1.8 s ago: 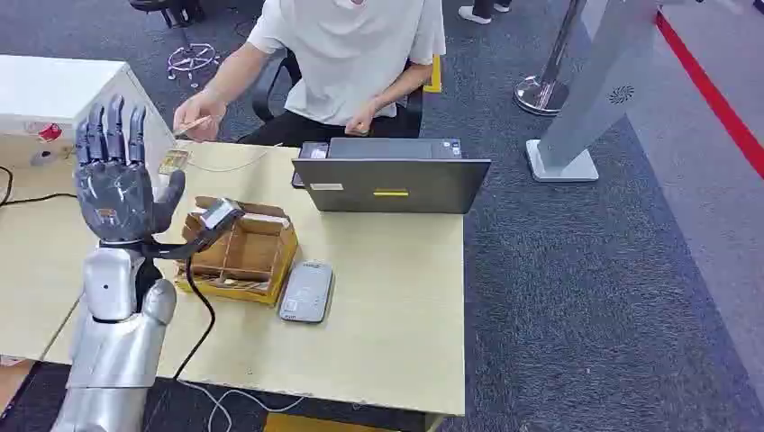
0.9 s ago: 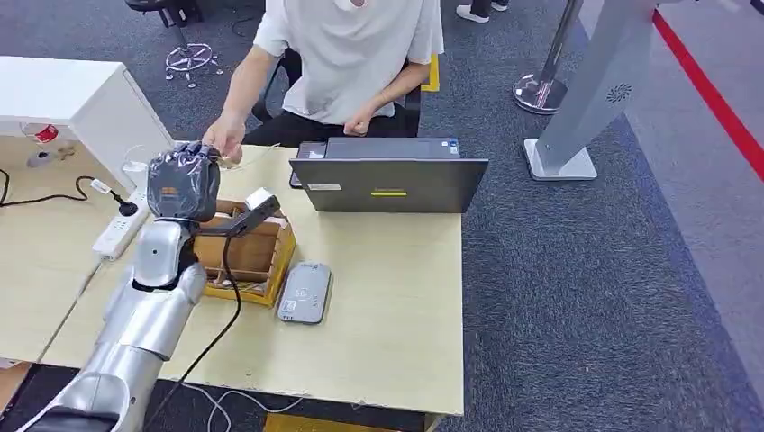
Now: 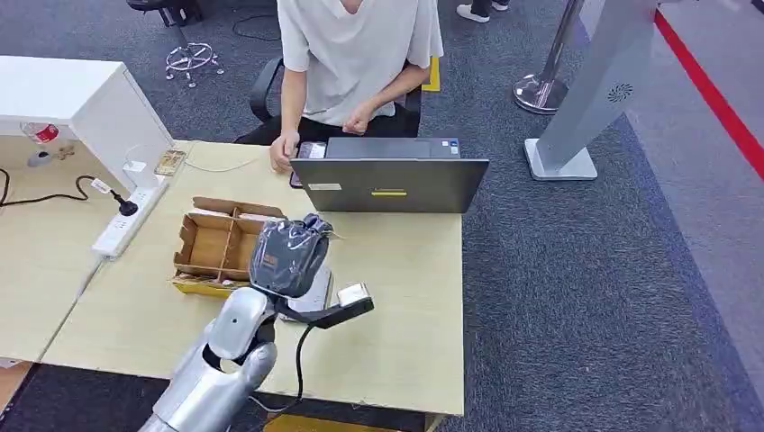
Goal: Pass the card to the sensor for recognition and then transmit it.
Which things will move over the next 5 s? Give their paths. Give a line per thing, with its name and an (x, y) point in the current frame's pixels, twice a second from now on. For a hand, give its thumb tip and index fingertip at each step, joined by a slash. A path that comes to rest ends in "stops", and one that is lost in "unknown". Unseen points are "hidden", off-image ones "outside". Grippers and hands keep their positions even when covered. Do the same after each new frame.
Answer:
tan printed card: (325, 235) (323, 253) (321, 274) (302, 274) (293, 236) (274, 196) (254, 161) (244, 149) (251, 173) stops
robot hand: (325, 240)/(327, 226) (327, 260)/(327, 247) (327, 280)/(322, 265) (307, 280)/(304, 266) (297, 243)/(298, 230) (279, 203)/(278, 176) (256, 166)/(254, 115) (256, 179)/(256, 115) (291, 266)/(295, 206) (275, 313)/(294, 249) (261, 314)/(278, 252)
human hand on the left: (289, 150)/(285, 166) (286, 148)/(283, 165) (286, 147)/(285, 162) (286, 146)/(288, 160) (286, 146)/(288, 159) (276, 143)/(278, 157) (256, 139)/(259, 153) (249, 146)/(249, 158) (261, 169)/(250, 178) (265, 165)/(254, 179) (285, 147)/(289, 159)

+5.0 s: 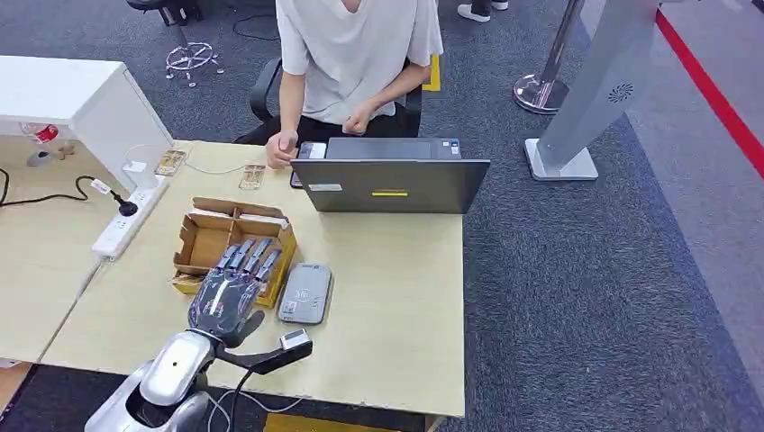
robot hand: (261, 314)/(278, 252) (250, 318)/(260, 254) (240, 318)/(245, 253) (238, 304)/(240, 239) (239, 301)/(242, 239) (242, 295)/(245, 249) (241, 290)/(243, 273) (240, 288)/(241, 269) (222, 259)/(222, 240) (182, 192)/(181, 176) (141, 124)/(140, 111)
human hand on the left: (285, 147)/(289, 159) (285, 146)/(292, 155) (286, 145)/(295, 153) (286, 145)/(296, 152) (285, 146)/(296, 152) (285, 146)/(296, 152) (286, 144)/(297, 152) (287, 145)/(298, 153) (266, 134)/(275, 150) (212, 105)/(215, 139) (158, 75)/(155, 128)

